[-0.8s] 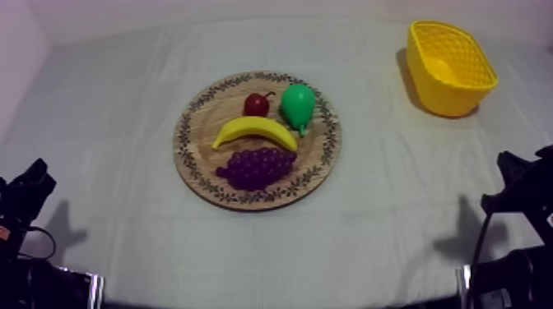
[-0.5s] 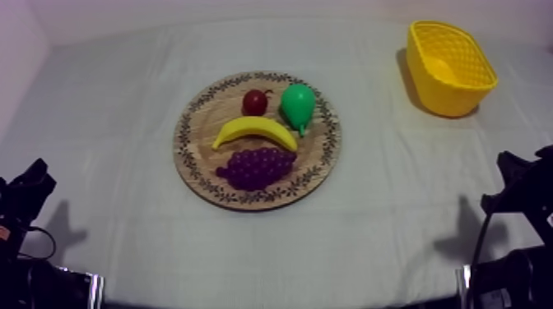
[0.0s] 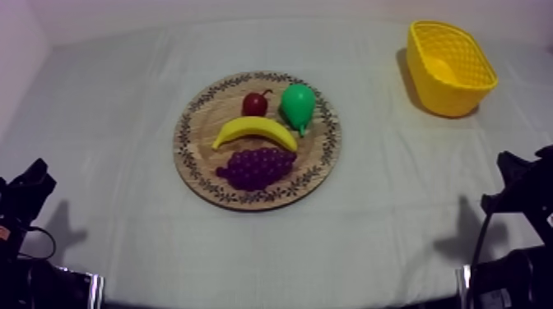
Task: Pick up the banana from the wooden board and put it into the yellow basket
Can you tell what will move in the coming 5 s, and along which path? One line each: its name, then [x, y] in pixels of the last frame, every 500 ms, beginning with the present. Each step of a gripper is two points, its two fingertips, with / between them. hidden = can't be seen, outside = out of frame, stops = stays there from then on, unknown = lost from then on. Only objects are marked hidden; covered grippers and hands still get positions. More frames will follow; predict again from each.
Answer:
robot's right gripper: [502, 156]/[503, 156] [502, 156]/[503, 156] [502, 156]/[503, 156] [499, 156]/[500, 156] [503, 138]/[503, 138] [487, 66]/[487, 66] [422, 20]/[423, 19] [371, 18]/[372, 18] [334, 34]/[335, 33] [307, 64]/[320, 34] [288, 84]/[306, 35]

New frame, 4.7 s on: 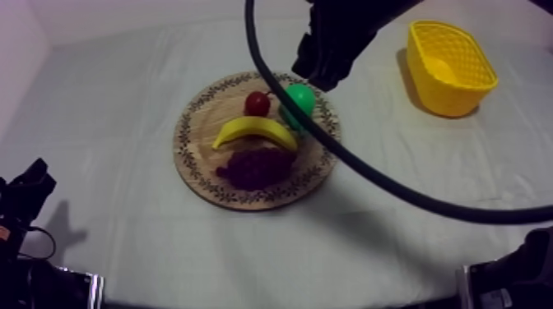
yellow banana: [256, 131] [256, 131] [256, 131] [256, 131] [256, 131] [255, 133] [263, 108] [319, 49] [426, 0] [449, 35] [453, 58]
robot's right gripper: [299, 75]/[317, 29] [280, 95]/[295, 50] [263, 124]/[275, 86] [265, 132]/[275, 99] [264, 136]/[273, 105] [260, 142]/[265, 120] [265, 120]/[269, 106] [317, 31]/[325, 18] outside [462, 31]/[475, 31] [449, 49]/[474, 48]

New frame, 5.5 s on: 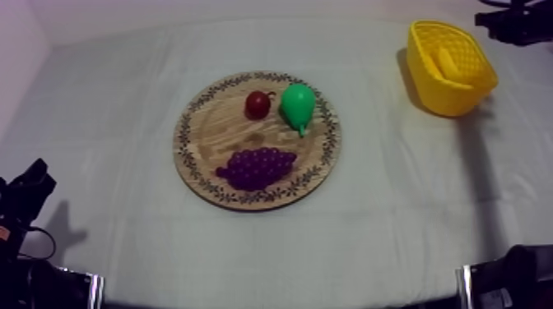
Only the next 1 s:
robot's right gripper: [490, 34]/[498, 35] [505, 93]/[505, 92] [495, 157]/[495, 157]

